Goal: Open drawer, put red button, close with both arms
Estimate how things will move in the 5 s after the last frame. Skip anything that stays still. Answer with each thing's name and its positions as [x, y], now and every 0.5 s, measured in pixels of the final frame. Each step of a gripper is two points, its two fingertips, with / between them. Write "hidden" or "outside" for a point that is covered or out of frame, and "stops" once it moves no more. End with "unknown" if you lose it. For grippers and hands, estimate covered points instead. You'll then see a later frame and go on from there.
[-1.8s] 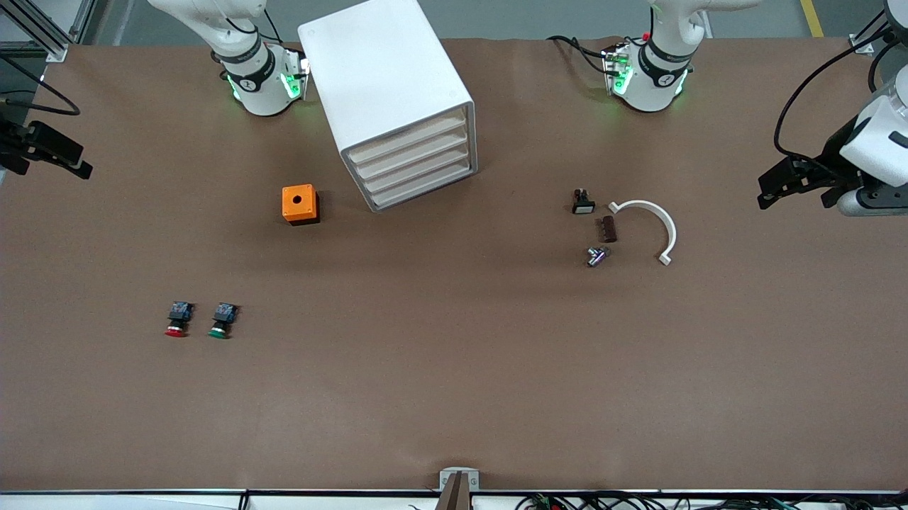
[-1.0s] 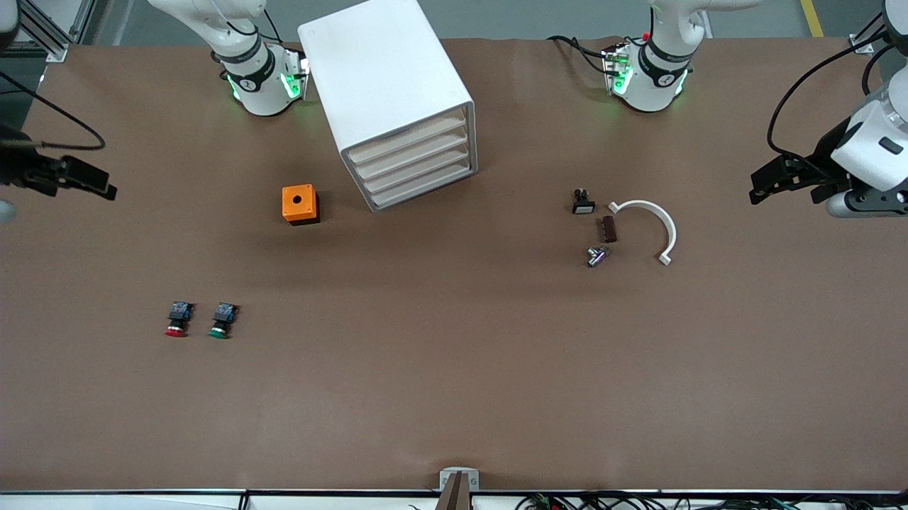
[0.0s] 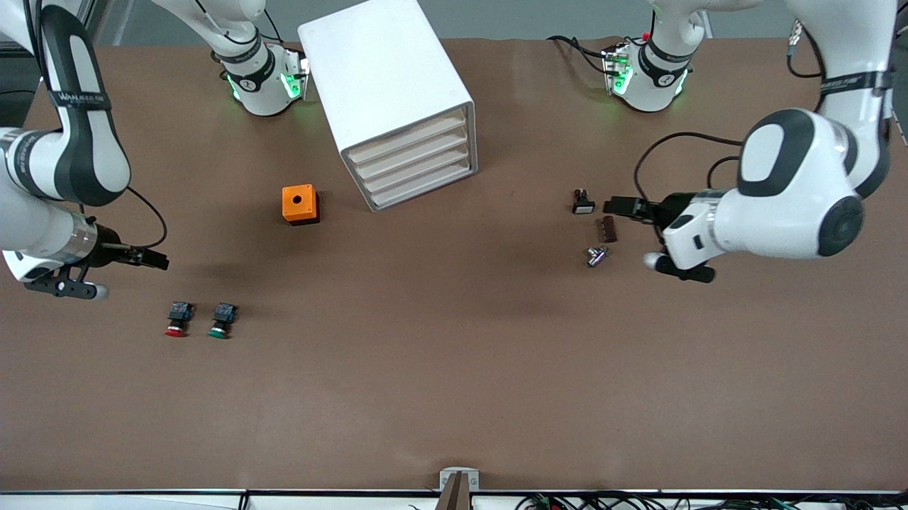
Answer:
red push button: [179, 319] [179, 319] [179, 319] [179, 319] [176, 320] [171, 324] [165, 327] [172, 316] [186, 295] [210, 271] [281, 232]
white cabinet drawer: [389, 102] [389, 102] [389, 102] [389, 102] [389, 102] [389, 102] [389, 102] [393, 112] [401, 128] [409, 147] [421, 174]
robot's left gripper: [606, 208]/[642, 218] [556, 203]/[583, 217] [499, 182]/[519, 198] [468, 175]/[481, 193] [433, 160]/[444, 180] [407, 151]/[416, 168] [406, 153]/[411, 163] [404, 154]/[406, 157] [405, 157]/[407, 160] [423, 190]/[425, 193] [438, 223]/[439, 227]
robot's right gripper: [122, 258]/[163, 265] [143, 281]/[180, 286] [159, 296]/[194, 301] [161, 305]/[195, 310] [168, 309]/[191, 313] [171, 311]/[186, 314] [166, 316]/[182, 319] [159, 311]/[175, 313] [173, 285]/[190, 289] [203, 255]/[220, 262] [280, 212]/[296, 224]

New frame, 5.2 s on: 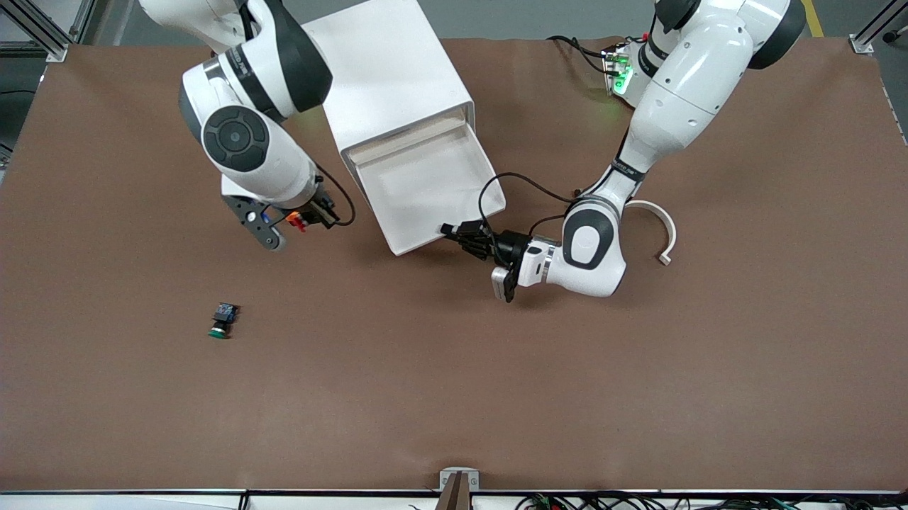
red push button: [308, 217] [368, 203] [416, 197] [420, 202] [425, 208] [427, 210] [427, 207] stops
robot's left gripper: [440, 229]/[441, 232] [443, 230]/[449, 243] [491, 258]/[507, 280] [520, 269]/[539, 293] [549, 287]/[575, 310] [572, 299]/[605, 315] [549, 298]/[589, 304] [515, 290]/[555, 285] [469, 276]/[508, 265] [448, 264]/[485, 250] [425, 249]/[461, 235]
robot's right gripper: [315, 198]/[328, 213] [378, 184]/[388, 201] [423, 181]/[432, 197] [431, 190]/[439, 205] [431, 194]/[438, 209] [430, 191]/[440, 214] [405, 167]/[422, 208] [293, 138]/[321, 183] [185, 122]/[224, 151] [123, 131]/[168, 143] [72, 144]/[123, 150]

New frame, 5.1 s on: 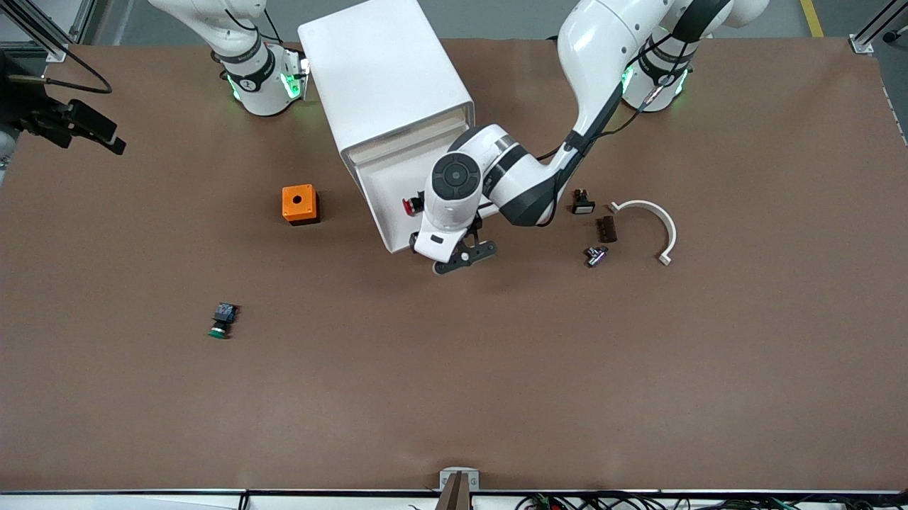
red push button: [421, 203] [410, 177] hidden hidden hidden hidden hidden hidden hidden hidden hidden
white cabinet drawer: [423, 181] [412, 156] [401, 130] [393, 111] [389, 102] stops
robot's left gripper: [423, 247]/[460, 233] [405, 226]/[441, 211] [389, 204]/[424, 188] [380, 188]/[415, 173] [375, 184]/[410, 170] [405, 235]/[442, 222] [488, 299]/[527, 287] [571, 319]/[615, 312] [695, 306]/[746, 304] [756, 267]/[814, 264] [775, 220]/[833, 214]
robot's right gripper: [70, 143]/[121, 149] [70, 142]/[122, 148] [66, 140]/[119, 147] [58, 147]/[111, 154] [53, 146]/[106, 153] [51, 146]/[104, 153] [47, 146]/[101, 153] [45, 146]/[98, 153] [55, 161]/[107, 170] [41, 165]/[91, 176] [46, 165]/[98, 174]

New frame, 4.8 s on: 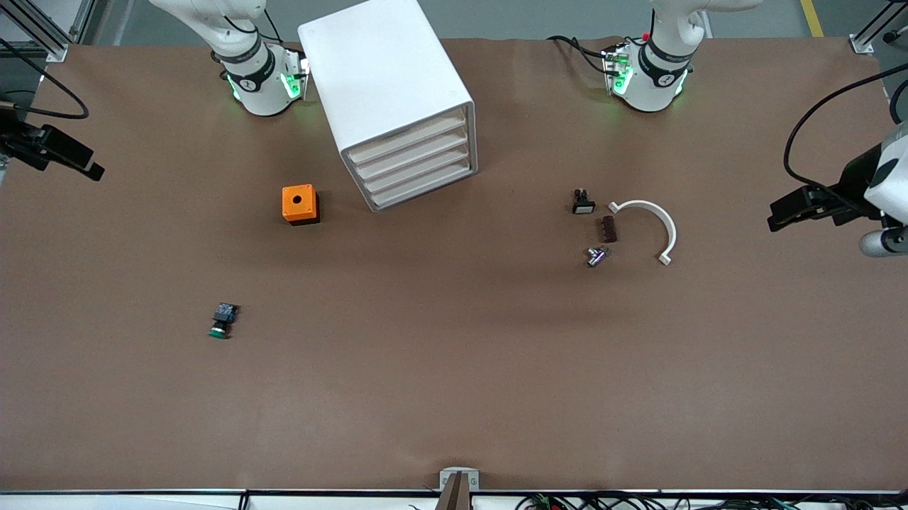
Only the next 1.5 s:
robot's right gripper: [48, 166]/[99, 175] [38, 163]/[94, 172] [29, 162]/[86, 172] [52, 170]/[109, 178]

